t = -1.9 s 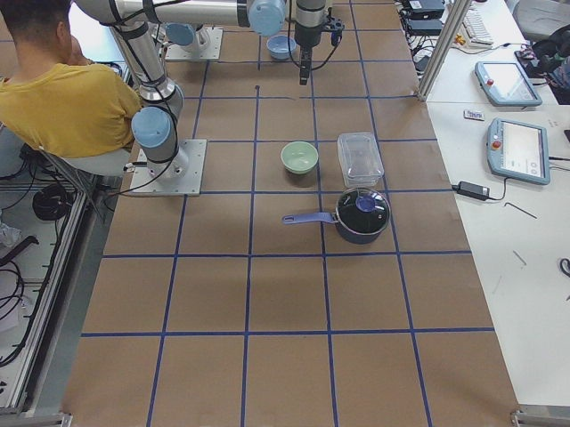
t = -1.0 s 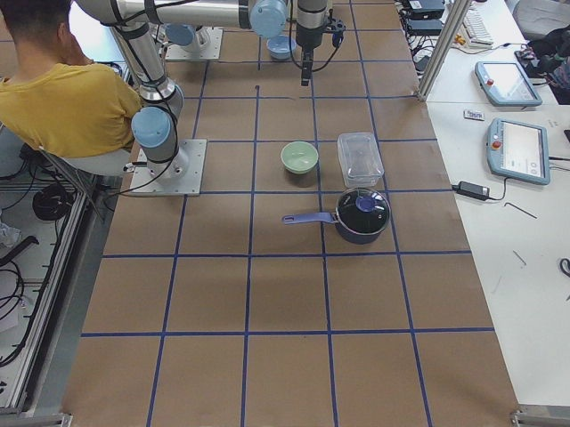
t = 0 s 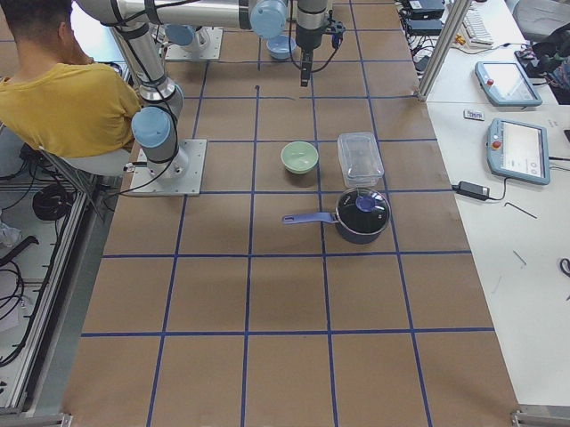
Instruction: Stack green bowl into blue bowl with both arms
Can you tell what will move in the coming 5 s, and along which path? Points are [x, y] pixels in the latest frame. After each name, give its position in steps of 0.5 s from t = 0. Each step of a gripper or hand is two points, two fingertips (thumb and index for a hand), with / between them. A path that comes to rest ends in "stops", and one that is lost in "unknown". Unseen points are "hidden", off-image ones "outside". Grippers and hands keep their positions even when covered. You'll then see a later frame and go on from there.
green bowl: [299, 157] [299, 157] [299, 157] [299, 157] [299, 157] [299, 157] [301, 158] [304, 158] [307, 158] [310, 137] [312, 115]
blue bowl: [281, 47] [281, 47] [281, 47] [281, 47] [281, 47] [281, 47] [288, 56] [297, 70] [306, 85] [306, 87] [306, 89]
human hand on the left: outside outside outside outside [69, 41]/[66, 32] outside outside outside outside outside [98, 61]/[104, 57]
robot's left gripper: outside outside outside/[293, 7] [283, 19]/[282, 29] [276, 34]/[275, 41] [278, 41]/[278, 42] [292, 36]/[293, 36] [302, 62]/[302, 62] [298, 78]/[299, 78] [303, 71]/[305, 75] [314, 36]/[316, 47]
robot's right gripper: [306, 68]/[304, 86] [305, 69]/[303, 87] [299, 86]/[299, 104] [297, 109]/[305, 126] [292, 128]/[305, 143] [285, 140]/[298, 155] [283, 145]/[294, 159] [288, 153]/[290, 156] [296, 150]/[296, 151] [306, 133]/[307, 134] [311, 106]/[312, 107]

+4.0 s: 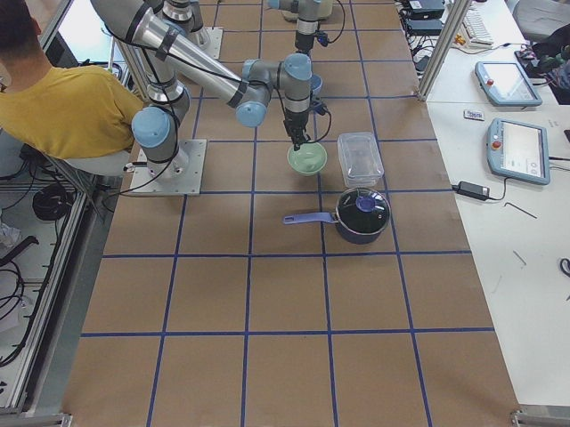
green bowl: [307, 158] [310, 137] [312, 115] [305, 99] [299, 87] [302, 82] stops
human hand on the left: outside outside [98, 61]/[104, 57] [91, 55]/[98, 52] [84, 50]/[91, 46] [83, 50]/[90, 46] [82, 50]/[89, 46] [81, 49]/[89, 46] [86, 50]/[92, 45] [93, 51]/[99, 44] [99, 52]/[103, 44]
robot's left gripper: [298, 78]/[299, 78] [303, 71]/[305, 75] [314, 36]/[316, 47] [309, 3]/[308, 14] outside/[303, 0] outside/[303, 0] outside outside stops
robot's right gripper: [296, 150]/[296, 151] [306, 133]/[307, 134] [311, 106]/[312, 107] [303, 88]/[303, 89] [303, 77]/[303, 78] [308, 73]/[307, 73] [306, 72]/[306, 73] [306, 72]/[305, 74] [316, 61]/[310, 73] [329, 57]/[326, 72] [328, 64]/[328, 82]

